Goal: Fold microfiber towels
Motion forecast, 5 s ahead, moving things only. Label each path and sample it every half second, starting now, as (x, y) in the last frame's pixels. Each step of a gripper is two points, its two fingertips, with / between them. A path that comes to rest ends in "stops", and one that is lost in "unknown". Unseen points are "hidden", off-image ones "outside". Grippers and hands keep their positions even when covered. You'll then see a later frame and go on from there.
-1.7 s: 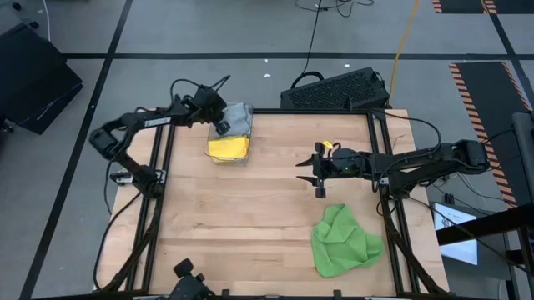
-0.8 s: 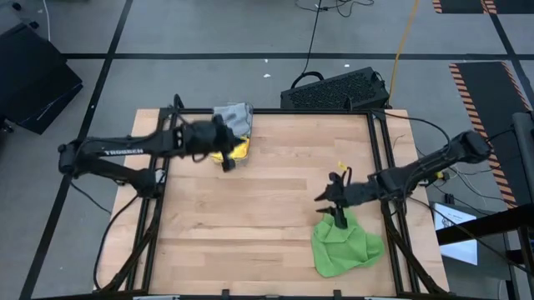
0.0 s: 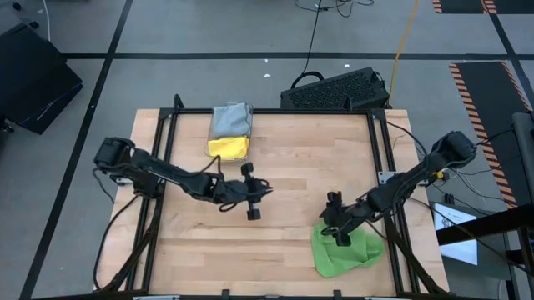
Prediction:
green microfiber towel: (343, 243) (343, 244) (333, 241) (322, 233) (312, 223) (305, 214) (302, 210) (301, 209) (300, 208) (298, 207) (295, 203)
robot's left gripper: (272, 187)/(272, 189) (275, 187)/(276, 192) (280, 189)/(280, 199) (282, 185)/(282, 199) (284, 177)/(283, 191) (290, 174)/(289, 187) (292, 178)/(291, 185) (292, 180)/(291, 187) (293, 178)/(291, 192) (294, 183)/(292, 194) (290, 184)/(290, 185)
robot's right gripper: (322, 231)/(320, 218) (322, 227)/(321, 224) (308, 218)/(308, 218) (297, 202)/(297, 202) (293, 191)/(293, 191) (290, 183)/(290, 183) (289, 181)/(289, 181) (289, 180)/(289, 180) (289, 180)/(289, 179) (288, 179)/(288, 179) (291, 180)/(292, 175)

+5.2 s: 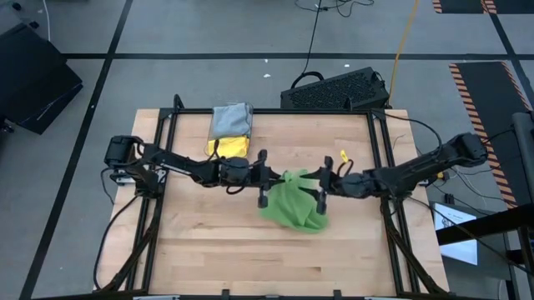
green microfiber towel: (294, 202) (289, 193) (289, 192) (289, 192) (289, 193) (288, 193) (290, 195) stops
robot's left gripper: (289, 180)/(289, 181) (287, 169)/(287, 169) (287, 167)/(287, 167) (286, 168)/(286, 169) (286, 169)/(286, 169) (285, 171)/(285, 173) (287, 174)/(288, 184) (289, 173)/(290, 180) (293, 175)/(293, 176) (286, 181)/(286, 181) (281, 183)/(281, 184)
robot's right gripper: (298, 186)/(300, 177) (305, 193)/(310, 182) (290, 196)/(298, 180) (286, 188)/(294, 172) (283, 172)/(288, 162) (291, 163)/(291, 163) (294, 175)/(294, 174) (293, 175)/(293, 175) (293, 175)/(293, 175) (314, 191)/(316, 183) (305, 179)/(304, 169)

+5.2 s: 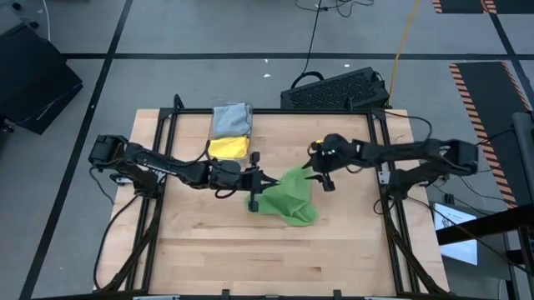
green microfiber towel: (287, 197) (287, 197) (285, 191) (281, 187) (278, 185) (278, 184) (280, 183) stops
robot's left gripper: (281, 183)/(281, 183) (277, 179)/(277, 179) (281, 165)/(281, 166) (271, 149)/(271, 150) (266, 145)/(266, 146) (269, 144)/(269, 144) stops
robot's right gripper: (304, 178)/(302, 169) (307, 179)/(307, 179) (312, 180)/(312, 180) (304, 186)/(305, 182) (316, 188)/(318, 179) (305, 188)/(309, 180) (302, 184)/(307, 177) (321, 172)/(325, 166) (331, 167)/(335, 160) (334, 179)/(338, 174) (327, 191)/(331, 184)

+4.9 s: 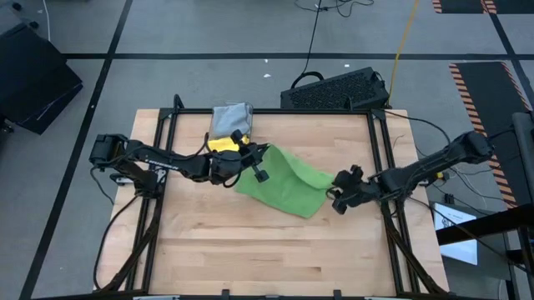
green microfiber towel: (283, 182) (283, 182) (281, 182) (281, 182) (282, 181) (284, 181) (284, 181) (284, 181) (284, 181) (285, 183) (290, 191)
robot's right gripper: (329, 190)/(332, 184) (330, 195)/(335, 187) (317, 191)/(320, 183) (313, 169)/(317, 162) (321, 157)/(326, 152) (335, 164)/(342, 155) (333, 160)/(338, 153) (334, 156)/(334, 156) (333, 158)/(336, 153) (331, 158)/(333, 154) (323, 165)/(323, 165)

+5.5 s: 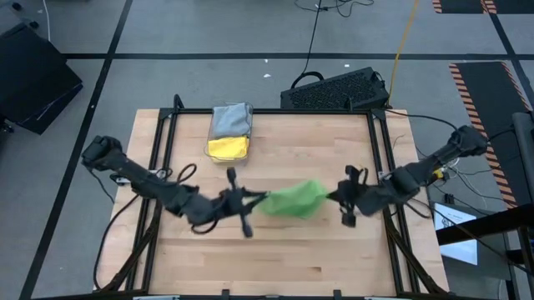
green microfiber towel: (295, 200) (295, 207) (297, 213) (302, 221) (299, 246) (296, 234) (296, 215) (296, 209) (294, 215) (289, 231) (285, 217)
robot's left gripper: (273, 191)/(273, 191) (249, 207)/(249, 208) (254, 176)/(254, 176) (268, 208)/(268, 208) (258, 251)/(258, 252) (265, 193)/(265, 193) (264, 194)/(264, 194) (267, 168)/(268, 169) (273, 187)/(273, 188) (257, 221)/(257, 221) (245, 175)/(246, 176)
robot's right gripper: (326, 196)/(326, 196) (347, 214)/(347, 214) (345, 181)/(345, 181) (344, 217)/(344, 217) (345, 245)/(345, 245) (339, 192)/(339, 192) (335, 194)/(335, 194) (336, 174)/(336, 174) (332, 189)/(333, 188) (335, 228)/(335, 228) (329, 187)/(329, 187)

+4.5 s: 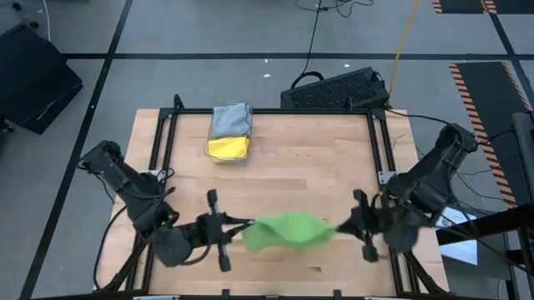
green microfiber towel: (289, 231) (285, 217) (279, 208) (280, 203) stops
robot's left gripper: (257, 221)/(257, 221) (245, 175)/(246, 176) (247, 182)/(247, 182) (253, 168)/(254, 169) (255, 166)/(256, 168) (255, 164)/(259, 172) (272, 186)/(274, 197) (301, 214)/(300, 226) (314, 224)/(312, 236) (312, 219)/(311, 231) (314, 215)/(314, 216)
robot's right gripper: (335, 228)/(335, 228) (329, 187)/(329, 187) (304, 188)/(304, 187) (312, 162)/(313, 162) (313, 164)/(316, 160) (318, 171)/(324, 163) (322, 189)/(327, 180) (323, 203)/(327, 195) (326, 211)/(329, 201) (326, 233)/(328, 222) (321, 242)/(323, 231)

